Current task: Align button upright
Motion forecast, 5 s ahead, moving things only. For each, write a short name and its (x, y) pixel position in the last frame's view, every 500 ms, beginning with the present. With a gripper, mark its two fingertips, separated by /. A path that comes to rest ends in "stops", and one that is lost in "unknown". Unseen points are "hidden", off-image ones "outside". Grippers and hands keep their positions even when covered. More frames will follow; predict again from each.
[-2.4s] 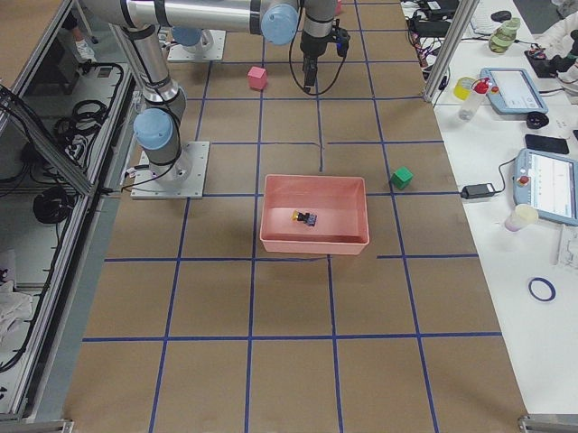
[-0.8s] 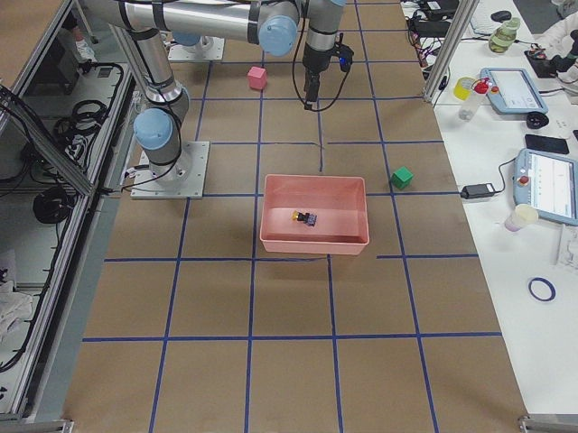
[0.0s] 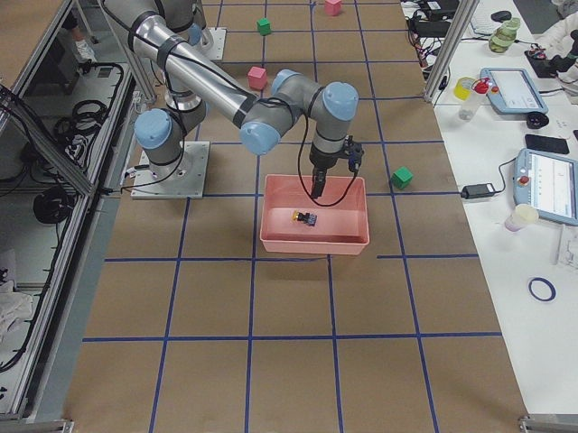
yellow-capped push button: (304, 218) (304, 218) (304, 218) (304, 218) (307, 215) (312, 207) (318, 192) (324, 168) (330, 139) (336, 110) (335, 103)
robot's right gripper: (316, 175)/(313, 198) (313, 191)/(307, 212) (309, 197)/(303, 219) (307, 202)/(301, 223) (303, 208)/(299, 220) (306, 204)/(304, 211) (310, 192)/(308, 200) (322, 160)/(321, 168) (329, 123)/(330, 130) (332, 106)/(333, 112) (330, 101)/(331, 107)

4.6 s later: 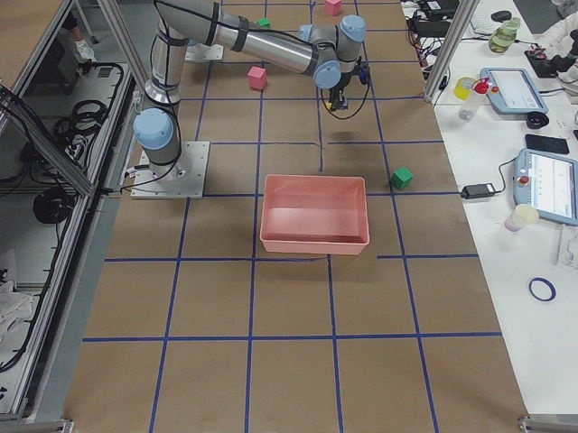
yellow-capped push button: (337, 106) (335, 102) (332, 99) (330, 96) (329, 93) stops
robot's right gripper: (331, 104)/(333, 110) (329, 101)/(331, 106) (328, 98)/(329, 103) (325, 95)/(326, 100) (323, 92)/(323, 98) (324, 90)/(324, 95) (324, 88)/(325, 94) (324, 88)/(324, 95) (324, 88)/(324, 96) (325, 84)/(326, 95) (328, 78)/(329, 91)

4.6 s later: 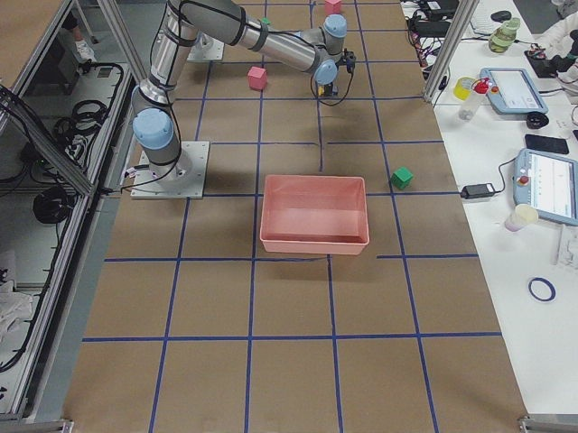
robot's left gripper: outside outside outside outside outside (302, 6)/(301, 16) (311, 36)/(312, 47) (318, 55)/(321, 66) (319, 70)/(322, 81) (320, 81)/(322, 92) (321, 85)/(323, 96)
robot's right gripper: (326, 83)/(326, 95) (328, 77)/(329, 91) (332, 78)/(332, 94) (331, 80)/(332, 97) (333, 84)/(334, 103) (319, 73)/(321, 92) (302, 64)/(304, 83) (300, 70)/(302, 88) stops

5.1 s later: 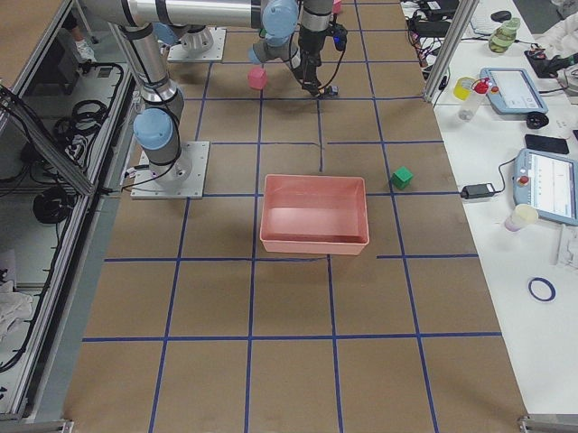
robot's left gripper: (321, 85)/(323, 97) (323, 89)/(323, 95) (327, 86)/(328, 91) (326, 81)/(328, 86) (311, 79)/(315, 83) (307, 78)/(313, 80) (310, 83)/(315, 85) (310, 85)/(316, 88) (308, 83)/(320, 88) (316, 68)/(329, 72) (314, 22)/(325, 28)

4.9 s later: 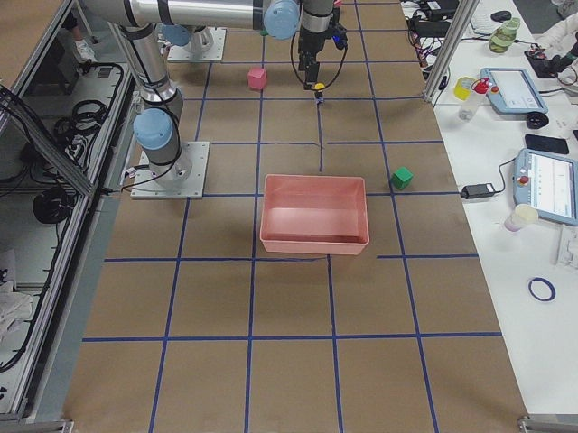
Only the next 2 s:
robot's left gripper: (317, 36)/(330, 41) outside/(310, 0) outside outside outside

